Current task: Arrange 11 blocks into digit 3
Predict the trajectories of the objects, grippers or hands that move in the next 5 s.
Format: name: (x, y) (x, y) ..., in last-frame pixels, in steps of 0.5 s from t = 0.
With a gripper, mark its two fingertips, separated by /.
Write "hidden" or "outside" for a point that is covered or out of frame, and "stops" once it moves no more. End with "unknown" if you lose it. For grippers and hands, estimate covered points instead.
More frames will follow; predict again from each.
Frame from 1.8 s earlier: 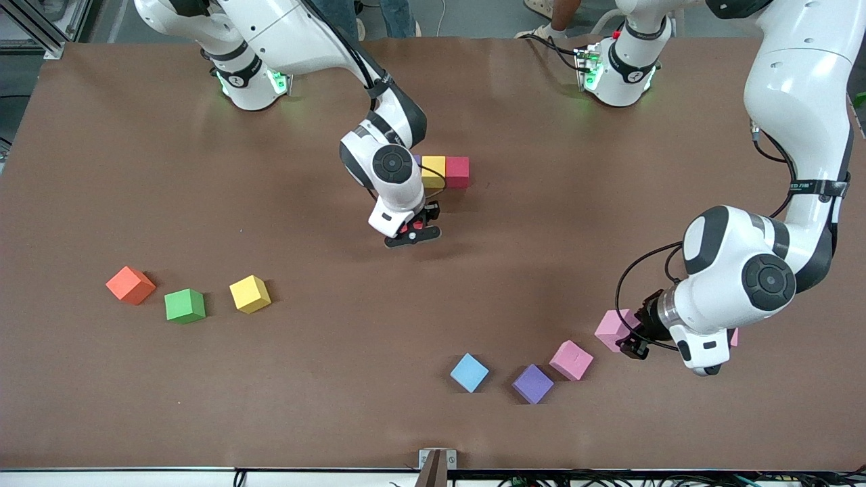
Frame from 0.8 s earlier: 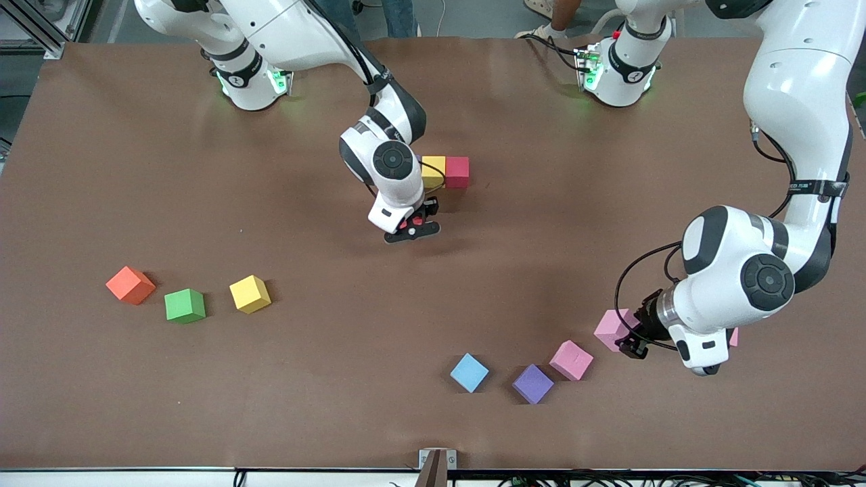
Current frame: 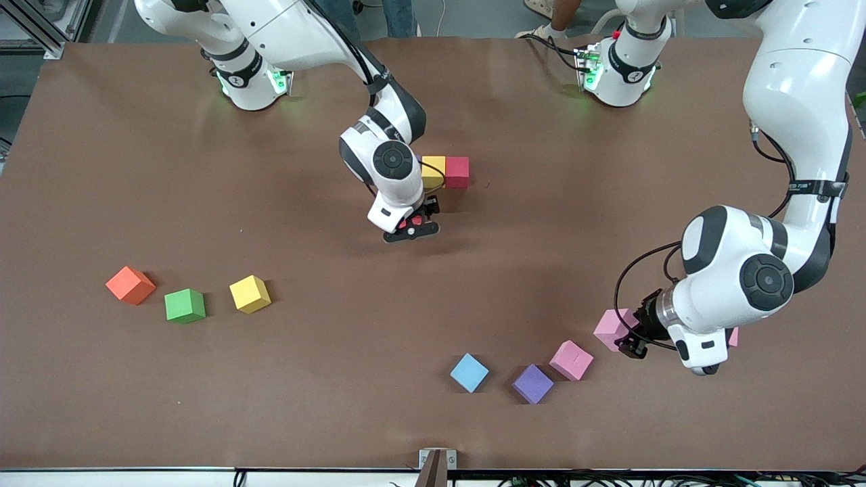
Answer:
pink block: (616, 330) (614, 329) (566, 317) (497, 263) (465, 227) (452, 223) (442, 221) (438, 219) stops
robot's left gripper: (622, 336)/(625, 330) (622, 336)/(625, 330) (576, 324)/(578, 317) (501, 260)/(501, 254) (465, 223)/(465, 217) (454, 224)/(453, 219) (443, 222)/(443, 216) (439, 220)/(439, 214) (439, 220)/(439, 214) (437, 221)/(437, 215) (434, 231)/(432, 200)
robot's right gripper: (396, 222)/(426, 216) (379, 233)/(416, 228) (251, 282)/(289, 291) (226, 292)/(265, 292) (219, 302)/(255, 285) (223, 304)/(257, 286) (227, 305)/(259, 287) (229, 301)/(261, 283) (231, 305)/(263, 286) (239, 303)/(261, 290) (242, 303)/(260, 292)

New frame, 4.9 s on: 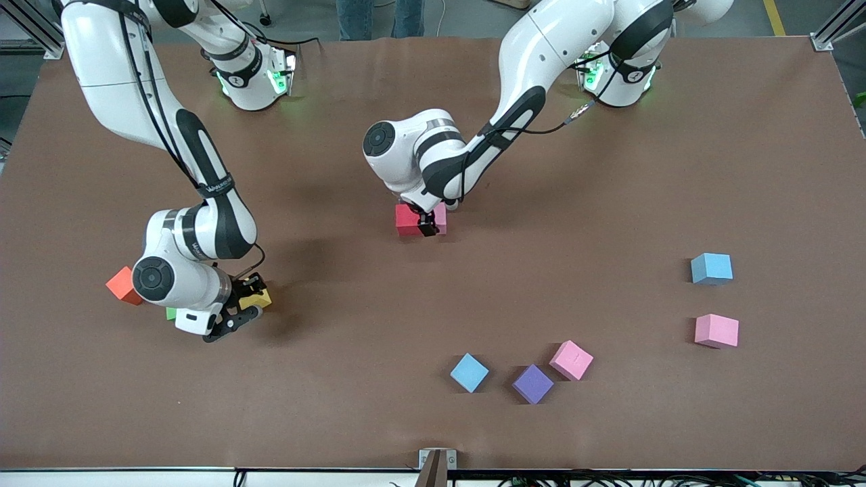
yellow block: (252, 295) (260, 300) (302, 291) (368, 268) (396, 257) (406, 252) stops
pink block: (716, 330) (716, 330) (716, 330) (716, 330) (716, 330) (716, 330) (716, 330) (716, 330) (701, 325) (659, 312) (592, 287)
robot's left gripper: (435, 229)/(434, 203) (430, 231)/(429, 199) (441, 230)/(449, 195) (519, 268)/(545, 236) (628, 281)/(668, 262) (707, 315)/(751, 312) (706, 333)/(747, 338) (704, 333)/(735, 337) (710, 332)/(716, 332) (661, 318)/(665, 315) (596, 293)/(598, 289)
robot's right gripper: (241, 302)/(259, 292) (243, 307)/(261, 296) (286, 299)/(306, 292) (356, 268)/(377, 265) (390, 256)/(410, 254) (395, 252)/(415, 250) stops

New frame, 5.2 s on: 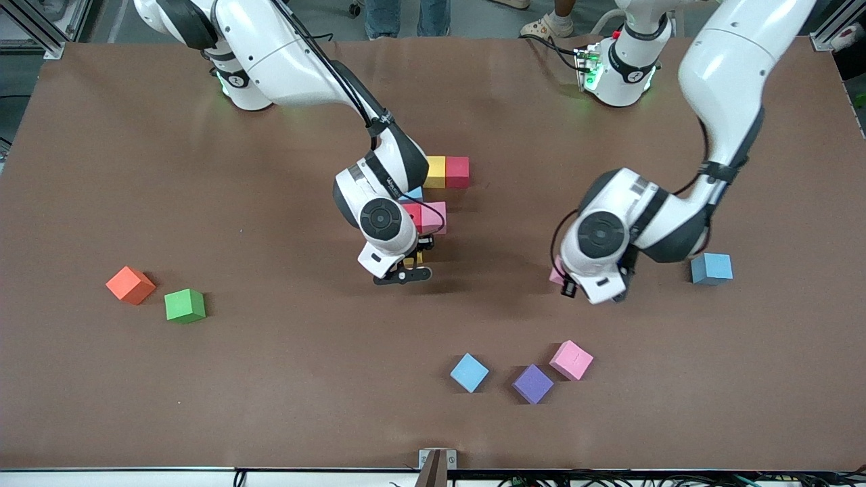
pink block: (566, 272) (531, 252) (507, 241) (496, 235) (490, 229) (486, 226) (481, 223) (472, 219) (465, 215) stops
robot's left gripper: (571, 274)/(572, 269) (532, 248)/(533, 243) (507, 240)/(507, 235) (498, 233)/(497, 229) (492, 228)/(492, 224) (487, 224)/(487, 220) (483, 223)/(482, 218) (474, 219)/(474, 214) (466, 212)/(465, 208) (468, 217)/(468, 213) (465, 220)/(465, 216)
robot's right gripper: (399, 251)/(418, 248) (399, 250)/(419, 247) (400, 248)/(420, 245) (400, 247)/(420, 244) (400, 247)/(420, 244) (400, 246)/(419, 243) (394, 248)/(428, 243) (370, 266)/(408, 265) (226, 299)/(261, 312) (161, 293)/(197, 295) (153, 309)/(192, 302)

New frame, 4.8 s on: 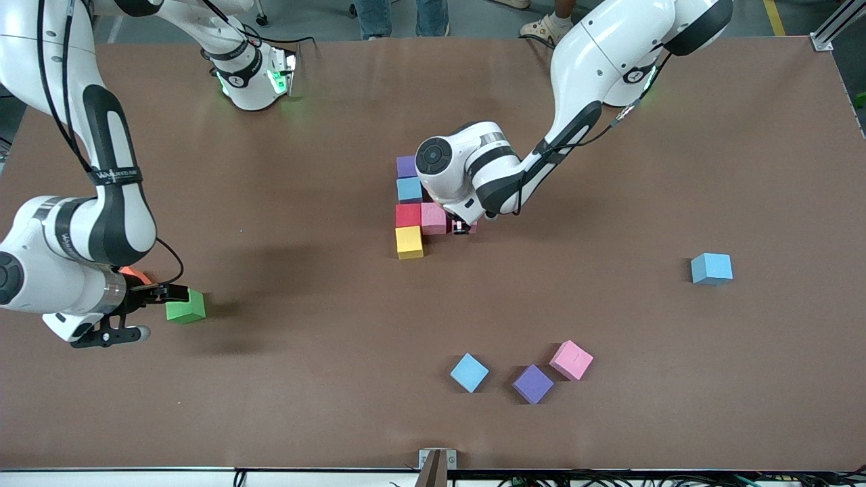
green block: (185, 306) (185, 306) (185, 306) (185, 306) (186, 306) (188, 306) (203, 316) (280, 309) (337, 294) (369, 285) (390, 280)
robot's left gripper: (465, 220)/(465, 216) (462, 219)/(462, 215) (461, 219)/(461, 215) (461, 219)/(461, 215) (460, 218)/(460, 214) (459, 218)/(459, 214) (458, 237)/(457, 205) (454, 230)/(454, 197) (479, 243)/(489, 208) (523, 272)/(548, 242) (594, 289)/(628, 267)
robot's right gripper: (146, 303)/(186, 298) (158, 312)/(196, 301) (159, 310)/(196, 300) (160, 311)/(196, 300) (164, 310)/(199, 299) (173, 309)/(200, 300) (182, 316)/(203, 308) (271, 317)/(293, 311) (335, 288)/(357, 287) (356, 283)/(377, 283) (379, 278)/(400, 278)

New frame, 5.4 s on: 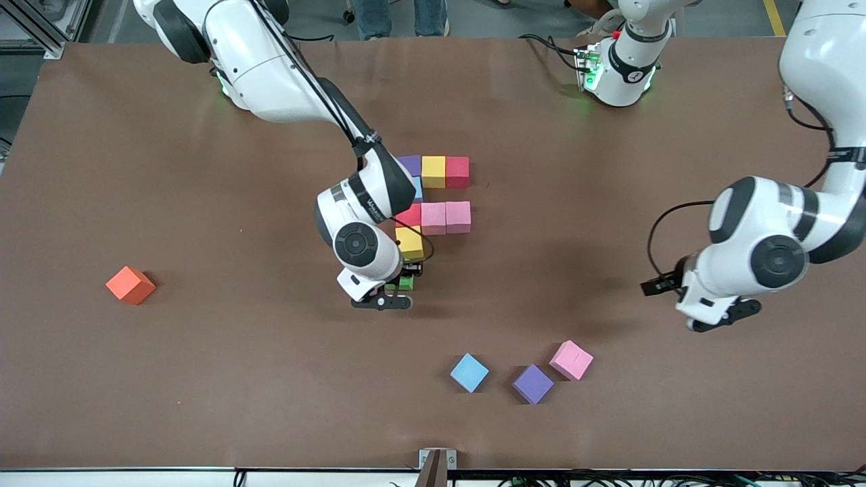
light blue block: hidden (712, 268) (712, 268) (710, 268) (694, 280) (672, 297) (625, 304) (560, 298) (508, 290) (466, 279) (446, 266)
robot's left gripper: (650, 286)/(688, 272) (699, 274)/(736, 266) (701, 268)/(737, 264) (700, 270)/(721, 268) (709, 279)/(718, 278) (673, 299)/(680, 294) (625, 308)/(629, 300) (563, 303)/(564, 294) (509, 301)/(508, 292) (467, 283)/(464, 275) (444, 269)/(443, 261)
robot's right gripper: (389, 272)/(410, 273) (394, 268)/(415, 268) (399, 265)/(420, 265) (399, 265)/(420, 265) (399, 266)/(420, 266) (400, 268)/(420, 267) (401, 267)/(422, 266) (393, 268)/(428, 267) (333, 292)/(372, 297) (164, 298)/(205, 308) (24, 241)/(75, 250)

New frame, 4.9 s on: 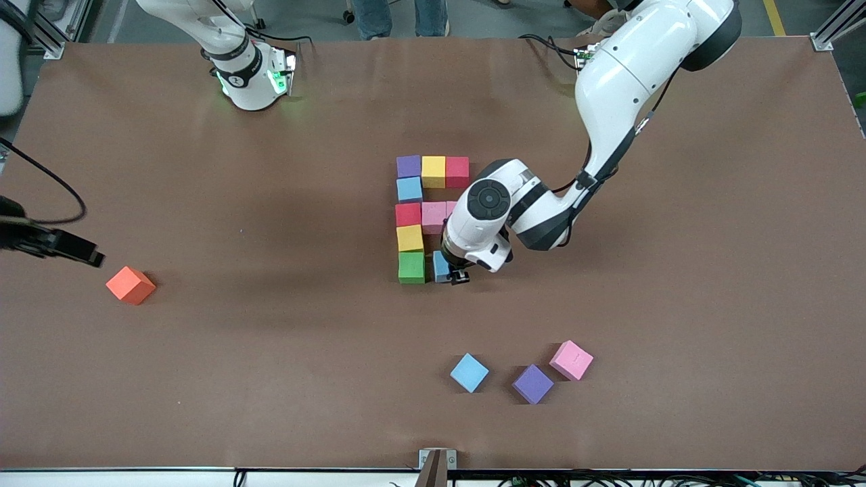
robot's left gripper: (447, 270)/(445, 261) (443, 268)/(441, 260) (444, 270)/(443, 262) (441, 268)/(440, 260) (438, 269)/(437, 261) (437, 271)/(436, 263) (437, 272)/(436, 264) (437, 273)/(436, 263) (437, 286)/(434, 253) (441, 284)/(442, 250) (489, 308)/(494, 272)
robot's right gripper: (49, 253)/(100, 261) outside/(53, 225) (35, 226)/(89, 228) (26, 213)/(81, 216) (28, 214)/(83, 217) (31, 215)/(86, 217) (41, 215)/(96, 216) (41, 211)/(95, 213) stops

